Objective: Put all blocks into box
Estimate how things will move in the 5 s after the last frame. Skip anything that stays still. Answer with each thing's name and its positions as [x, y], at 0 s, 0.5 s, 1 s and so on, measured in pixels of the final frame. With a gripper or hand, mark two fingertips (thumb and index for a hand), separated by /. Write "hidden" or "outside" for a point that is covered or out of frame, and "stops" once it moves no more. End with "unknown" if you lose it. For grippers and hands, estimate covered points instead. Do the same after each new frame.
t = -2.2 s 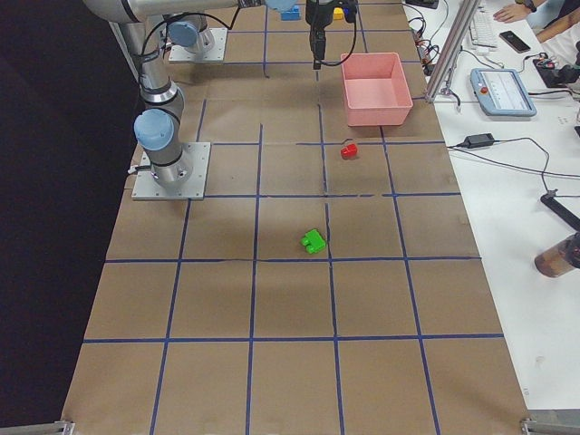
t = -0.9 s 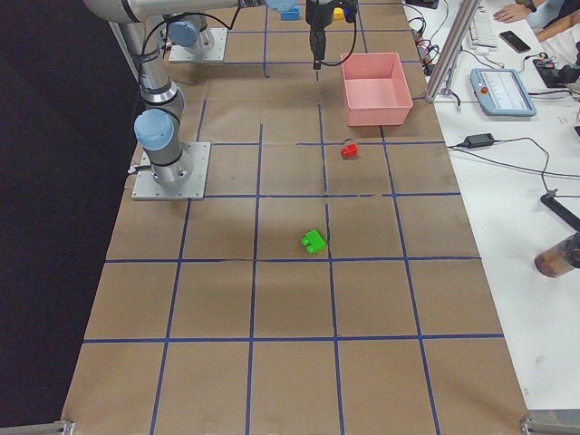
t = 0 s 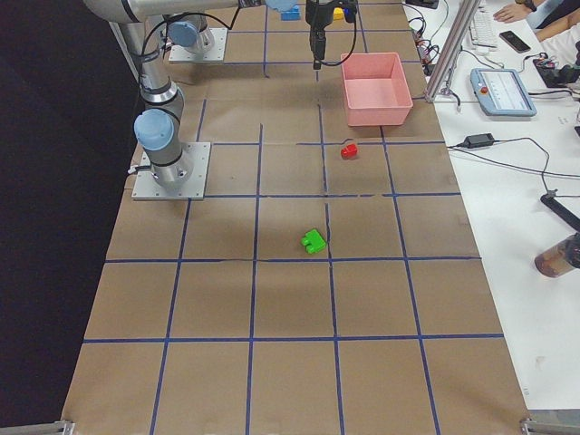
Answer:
robot's left gripper: outside/[278, 2] outside/[277, 2] outside outside outside/[298, 3] [298, 7]/[296, 15] [294, 16]/[293, 22] [297, 15]/[296, 18] [322, 6]/[320, 10] [353, 16]/[351, 20] [375, 44]/[374, 49]
robot's right gripper: [315, 52]/[317, 69] [315, 52]/[317, 69] [315, 52]/[317, 69] [315, 52]/[317, 69] [315, 52]/[317, 69] [315, 52]/[317, 69] [315, 52]/[317, 70] [318, 62]/[320, 80] [321, 94]/[326, 115] [311, 142]/[324, 166] [314, 196]/[329, 221]

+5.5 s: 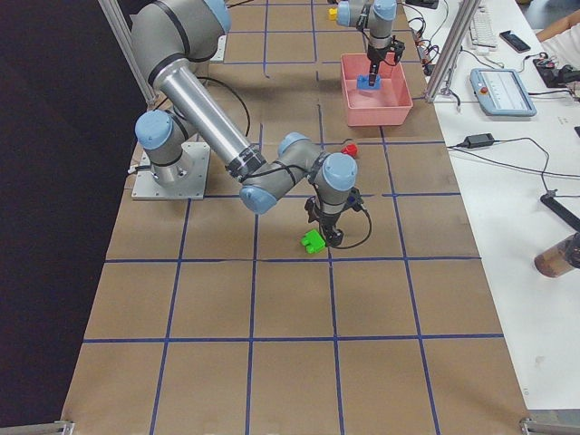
green block: [314, 241] [314, 241] [319, 235] [327, 225] [336, 214] [354, 172] [369, 123] [372, 99] [371, 89] [367, 96] hidden
yellow block: [335, 14] [335, 14] [335, 14] [335, 14] [335, 14] [335, 14] [336, 12] [338, 10] [347, 7] [359, 6] hidden
robot's left gripper: [374, 78]/[373, 85] [376, 58]/[374, 73] [372, 19]/[373, 32] outside/[355, 9] outside/[342, 3] [339, 5]/[339, 14] [337, 11]/[338, 20] [338, 12]/[338, 19] [349, 8]/[349, 14] [367, 13]/[367, 20] [376, 36]/[378, 44]
robot's right gripper: [312, 223]/[327, 245] [308, 229]/[322, 251] [304, 229]/[318, 251] [303, 233]/[312, 249] [317, 225]/[326, 241] [350, 174]/[358, 190] [372, 95]/[377, 109] [376, 74]/[379, 86] [374, 82]/[378, 98] [377, 83]/[381, 99] [381, 99]/[389, 117]

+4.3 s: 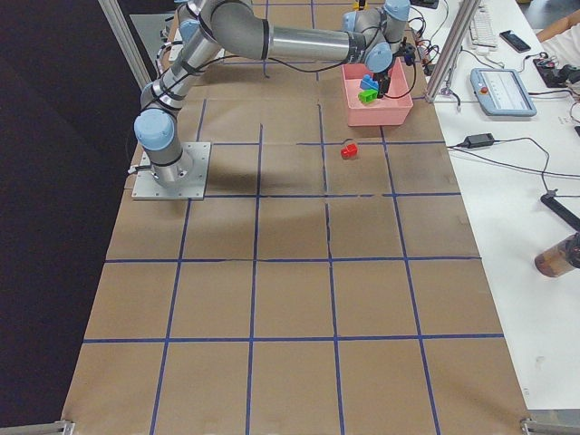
red block: [349, 151] [349, 151] [349, 151] [349, 151] [349, 151] [349, 151] [349, 151] [360, 133] [375, 110] [371, 91] [370, 90]
yellow block: [359, 6] hidden hidden hidden hidden hidden hidden hidden hidden [384, 77] [384, 77]
black smartphone: [515, 41] [515, 41] [515, 41] [515, 41] [515, 41] [515, 41] [515, 41] [516, 40] [518, 38] [521, 36] [532, 31]
person's hand: outside outside outside outside outside outside [542, 40]/[536, 35] [535, 35]/[533, 36] [527, 29]/[529, 37] [517, 28]/[529, 38] [526, 27]/[537, 36]
robot's left gripper: [362, 9]/[361, 16] [373, 26]/[374, 34] [378, 60]/[380, 68] [374, 63]/[376, 75] [364, 32]/[366, 45] outside/[349, 11] outside outside stops
robot's right gripper: [375, 82]/[379, 99] [381, 90]/[387, 107] [371, 115]/[380, 134] [350, 132]/[358, 150] [347, 140]/[354, 157] [343, 144]/[348, 159] [346, 148]/[349, 156] [358, 140]/[361, 147] [375, 111]/[377, 118] [372, 84]/[372, 91] [366, 84]/[366, 95]

